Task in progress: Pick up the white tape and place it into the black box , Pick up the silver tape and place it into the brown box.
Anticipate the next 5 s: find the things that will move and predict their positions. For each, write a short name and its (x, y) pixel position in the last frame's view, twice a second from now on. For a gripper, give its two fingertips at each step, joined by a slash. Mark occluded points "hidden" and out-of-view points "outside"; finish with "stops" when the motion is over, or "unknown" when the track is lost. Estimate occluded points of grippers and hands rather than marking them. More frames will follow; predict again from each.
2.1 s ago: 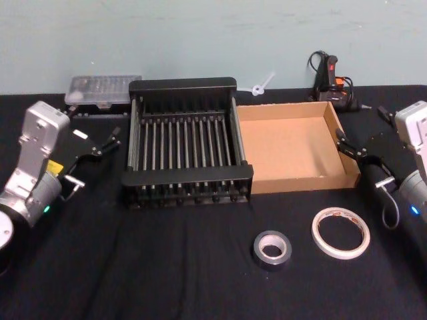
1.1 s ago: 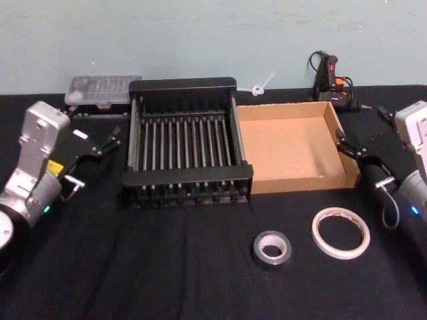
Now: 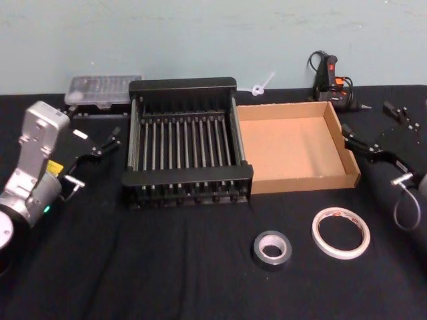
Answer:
robot's right gripper: (344, 126)/(383, 107) (343, 149)/(378, 128) (334, 187)/(365, 164) (323, 229)/(349, 203) (322, 243)/(347, 215) (319, 251)/(343, 221) (317, 252)/(341, 223) (316, 253)/(340, 225) stops

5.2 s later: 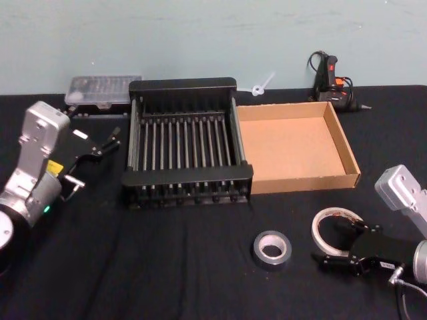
white tape roll: (341, 233) (342, 232) (345, 229) (352, 212) (351, 187) (334, 159) (310, 140) (278, 126) (251, 117) (231, 113) (219, 113)
robot's right gripper: (316, 252)/(338, 227) (321, 246)/(332, 233) (328, 241)/(330, 238) (333, 227)/(336, 224) (333, 198)/(336, 195) (315, 174)/(318, 171) (290, 153)/(293, 150) (258, 143)/(261, 139) (230, 134)/(233, 130) (209, 132)/(211, 128) (202, 132)/(205, 128)

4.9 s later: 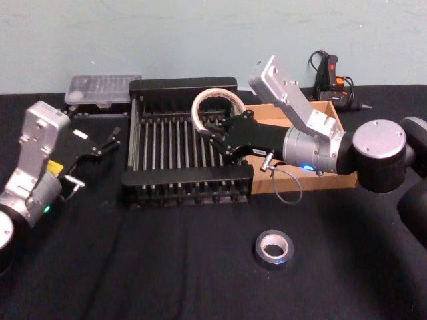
white tape roll: (219, 113) (215, 131) (208, 158) stops
robot's right gripper: (202, 132)/(205, 128) (201, 133)/(205, 127) (192, 146)/(213, 114) (195, 143)/(217, 111) (229, 136)/(253, 105) (255, 171)/(279, 139) (265, 219)/(286, 187) (268, 234)/(288, 203) (269, 240)/(288, 209) (268, 245)/(286, 214) (267, 249)/(285, 217)

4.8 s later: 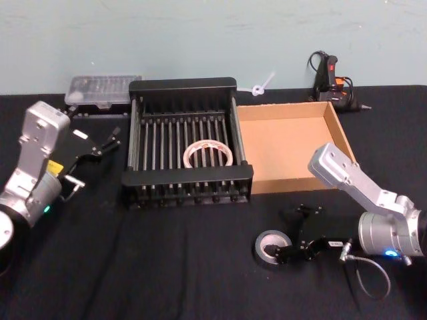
silver tape roll: (274, 249) (274, 250) (275, 250) (277, 248) (277, 244) (280, 225) (290, 192) (300, 159) (305, 145) (305, 148) (315, 156)
robot's right gripper: (267, 247)/(285, 216) (267, 250)/(285, 218) (270, 244)/(282, 223) (276, 236)/(279, 230) (276, 236)/(279, 230) (281, 205)/(285, 200) (304, 152)/(309, 148) (307, 139)/(312, 134) (308, 136)/(314, 132) (305, 137)/(314, 131) (295, 145)/(324, 124)

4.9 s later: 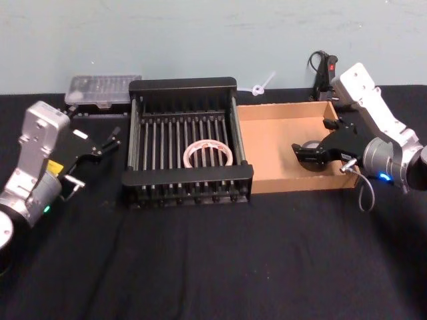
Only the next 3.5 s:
robot's right gripper: (295, 145)/(324, 124) (295, 145)/(324, 124) (306, 117)/(343, 96) (313, 138)/(352, 120) (316, 139)/(355, 122) stops

